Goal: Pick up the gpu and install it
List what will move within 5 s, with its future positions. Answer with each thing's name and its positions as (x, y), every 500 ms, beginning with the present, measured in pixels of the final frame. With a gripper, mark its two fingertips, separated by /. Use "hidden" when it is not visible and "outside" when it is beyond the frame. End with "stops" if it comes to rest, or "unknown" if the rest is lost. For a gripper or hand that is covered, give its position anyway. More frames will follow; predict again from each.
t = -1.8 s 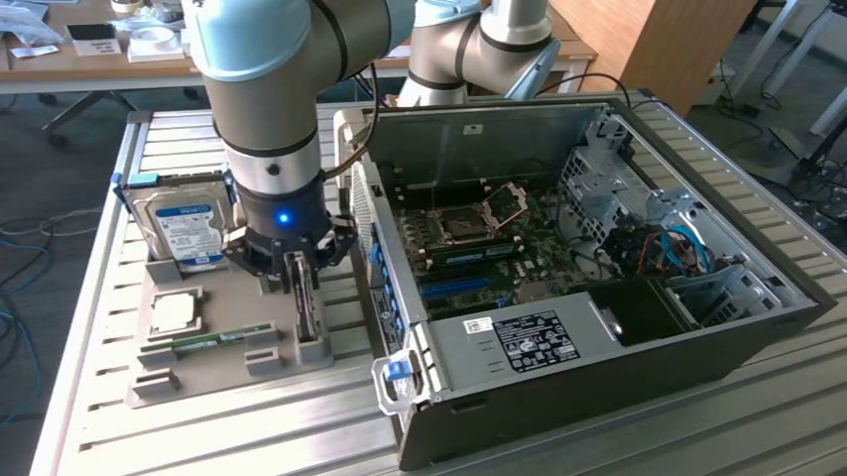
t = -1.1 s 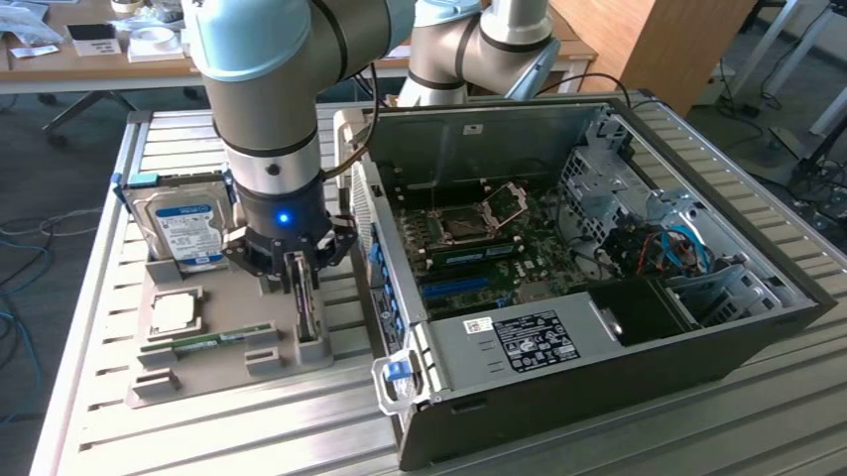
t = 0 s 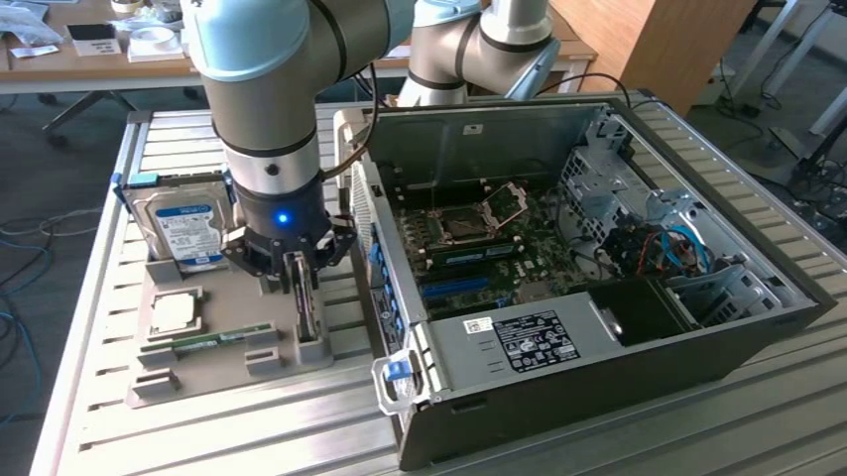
graphics card: (303, 292) (303, 292) (303, 292) (303, 292) (303, 292) (303, 292) (302, 290) (302, 287) (301, 285) (299, 279) (297, 269)
gripper: (316, 286)/(291, 290) (311, 287)/(296, 290) (311, 287)/(297, 290) (311, 287)/(296, 290) (311, 287)/(296, 290) (311, 287)/(296, 290) (311, 286)/(296, 288) (311, 284)/(296, 286) (310, 280)/(295, 282) (309, 273)/(294, 276) (308, 263)/(292, 266)

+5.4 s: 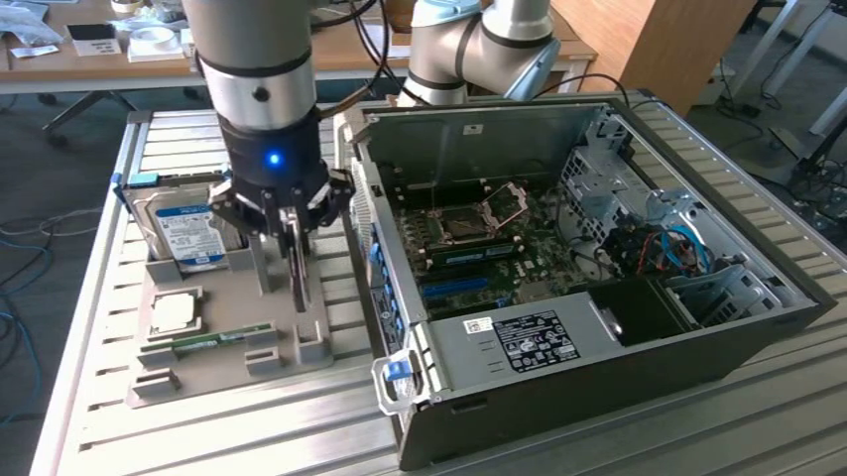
graphics card: (295, 260) (293, 248) (291, 236) (290, 223) (289, 211) (288, 198) (287, 190) (287, 185) (286, 180) (286, 176) (292, 173)
gripper: (306, 254)/(290, 257) (305, 243)/(288, 245) (303, 230)/(286, 233) (302, 218)/(284, 220) (301, 206)/(283, 208) (299, 190)/(280, 192) (298, 178)/(279, 180) (297, 171)/(278, 173) (297, 164)/(277, 166) stops

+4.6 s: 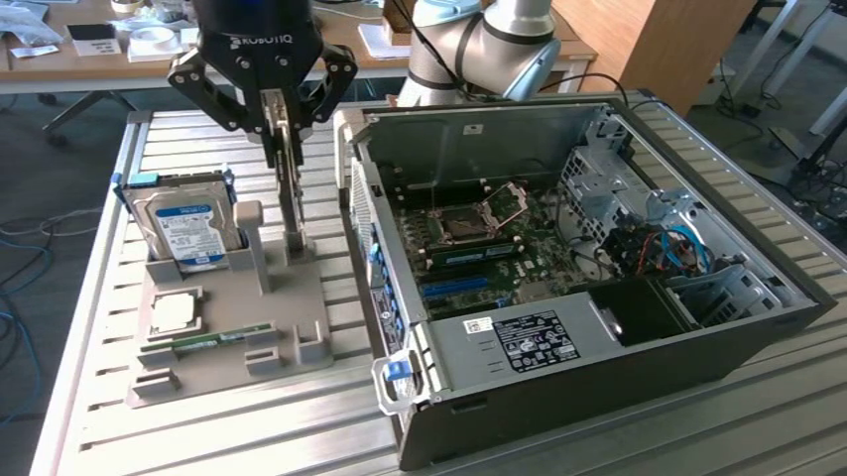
graphics card: (286, 175) (294, 173) (302, 171) (309, 170) (324, 168) (339, 166) (355, 163) (372, 161) (389, 158) (407, 156) (426, 153)
gripper: (297, 164)/(277, 166) (298, 164)/(278, 166) (306, 163)/(286, 165) (318, 162)/(299, 164) (331, 160)/(313, 162) (345, 158)/(326, 160) (360, 155)/(342, 157) (376, 152)/(358, 155) (393, 150)/(376, 152) (409, 147)/(392, 149) (429, 144)/(412, 146)

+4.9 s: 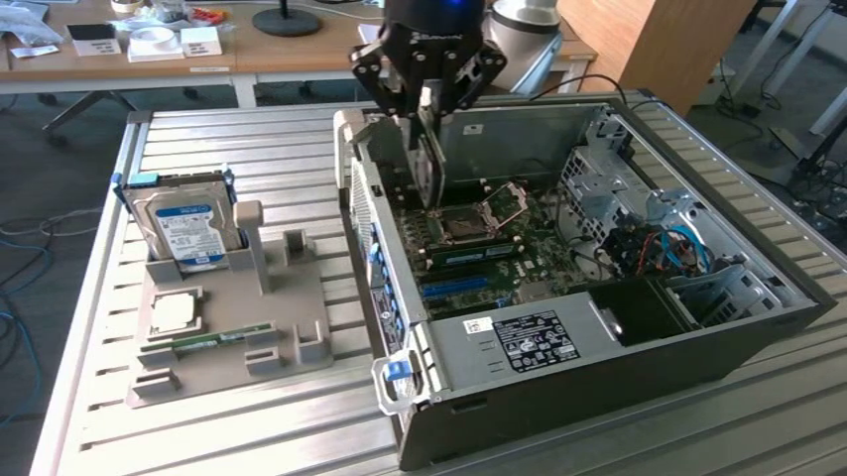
graphics card: (422, 153) (441, 151) (459, 149) (475, 146) (493, 145) (510, 142) (528, 140) (546, 137) (562, 134) (577, 132) (589, 130)
gripper: (425, 145)/(408, 147) (443, 142)/(427, 144) (460, 140)/(444, 142) (477, 138)/(462, 140) (495, 136)/(479, 137) (512, 134)/(497, 135) (531, 131)/(516, 133) (549, 129)/(535, 131) (564, 128)/(551, 129) (582, 126)/(569, 127) (595, 124)/(582, 126)

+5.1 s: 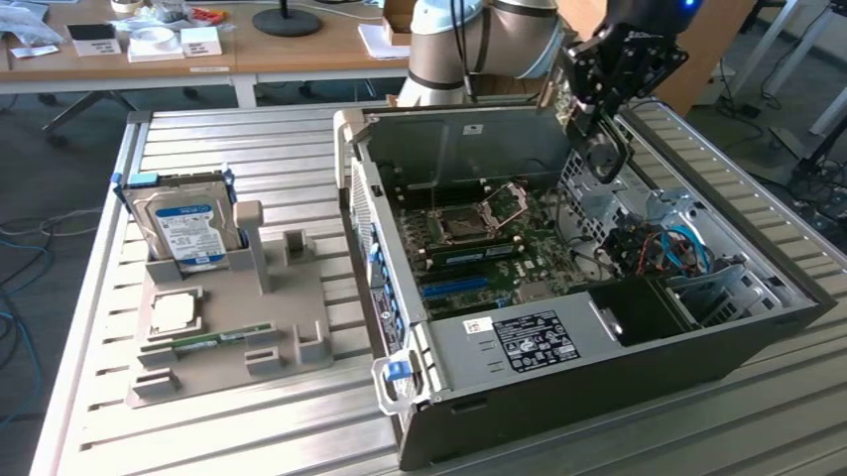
graphics card: (592, 130) (595, 130) (597, 130) (598, 130) (598, 130) (599, 131) (600, 133) (601, 138) stops
gripper: (597, 124)/(584, 126) (605, 123)/(592, 125) (606, 123)/(593, 125) (608, 123)/(595, 125) (610, 123)/(597, 125) (612, 125)/(599, 126) (610, 131)/(598, 132) (612, 136)/(599, 137) (616, 140)/(603, 141) stops

